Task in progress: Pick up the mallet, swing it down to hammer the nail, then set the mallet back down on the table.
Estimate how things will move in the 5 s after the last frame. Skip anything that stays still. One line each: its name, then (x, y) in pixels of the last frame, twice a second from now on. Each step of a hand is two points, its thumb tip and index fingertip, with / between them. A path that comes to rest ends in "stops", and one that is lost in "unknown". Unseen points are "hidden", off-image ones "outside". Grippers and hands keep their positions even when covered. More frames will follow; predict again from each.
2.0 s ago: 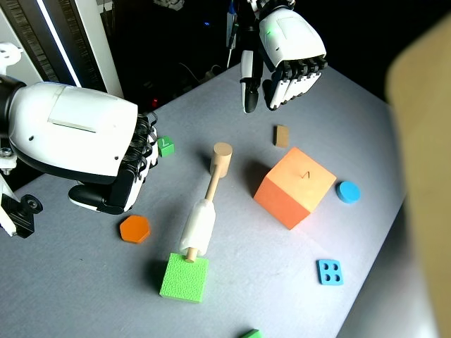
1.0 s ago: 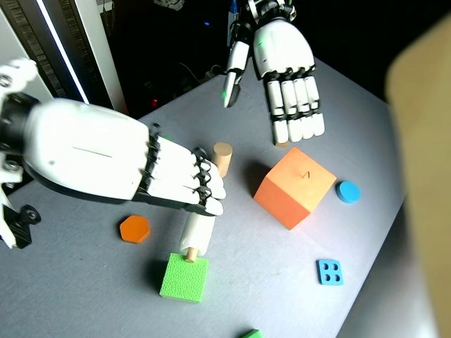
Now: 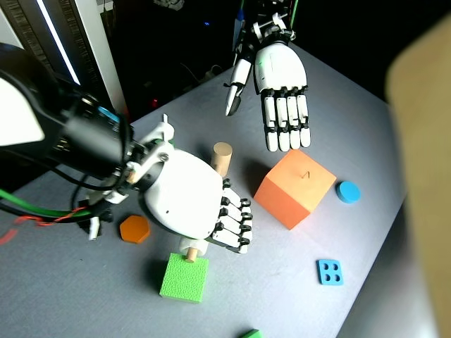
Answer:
wooden mallet with white padded handle: (205, 207) (205, 207) (205, 207) (205, 207) (205, 207) (204, 207) (202, 207) (193, 203) (173, 208) (189, 206) (203, 195)
left robot hand: (197, 189)/(246, 213) (199, 193)/(243, 217) (199, 194)/(241, 219) (200, 195)/(244, 220) (200, 196)/(243, 221) (200, 198)/(231, 219) (201, 200)/(215, 211) (194, 195)/(207, 206) (175, 193)/(188, 206) (199, 182)/(212, 193) (215, 173)/(225, 185)
right robot hand: (228, 114)/(273, 149) (234, 120)/(280, 154) (240, 123)/(286, 156) (242, 128)/(288, 160) stops

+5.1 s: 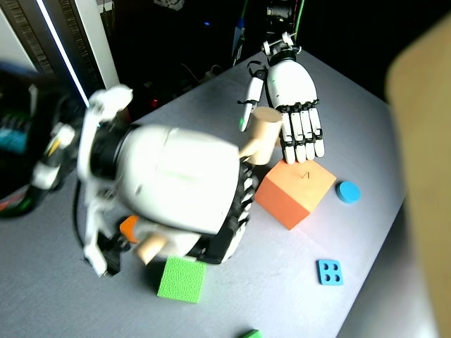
wooden mallet with white padded handle: (206, 192) (245, 192) (283, 175) (266, 199) (259, 202) (221, 198) (214, 191) (215, 185) (221, 187) (223, 195) (224, 199)
left robot hand: (218, 172)/(227, 183) (255, 175)/(262, 188) (290, 158)/(300, 172) (271, 187)/(277, 200) (266, 186)/(274, 198) (232, 179)/(239, 190) (222, 173)/(230, 183) (220, 169)/(229, 178) (222, 170)/(234, 179) (218, 167)/(242, 179) (203, 169)/(238, 185)
right robot hand: (242, 130)/(290, 162) (243, 130)/(290, 162) (243, 130)/(290, 162) (243, 130)/(290, 162) (244, 130)/(290, 162) (244, 130)/(290, 162) (246, 129)/(294, 162) (247, 125)/(296, 159) (243, 110)/(290, 147) (233, 104)/(278, 142) (234, 103)/(275, 140)

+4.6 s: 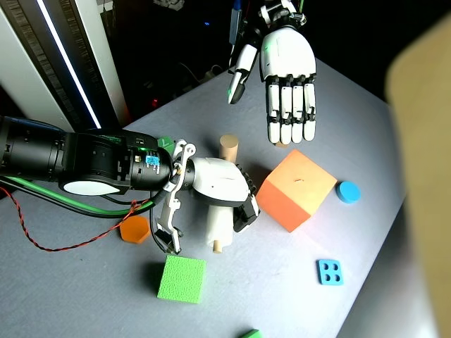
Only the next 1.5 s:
left robot hand: (216, 166)/(244, 180) (200, 169)/(237, 187) (184, 172)/(229, 194) (171, 175)/(223, 199)
right robot hand: (231, 103)/(275, 142) (234, 103)/(275, 140) (238, 104)/(275, 139) (240, 104)/(276, 137)

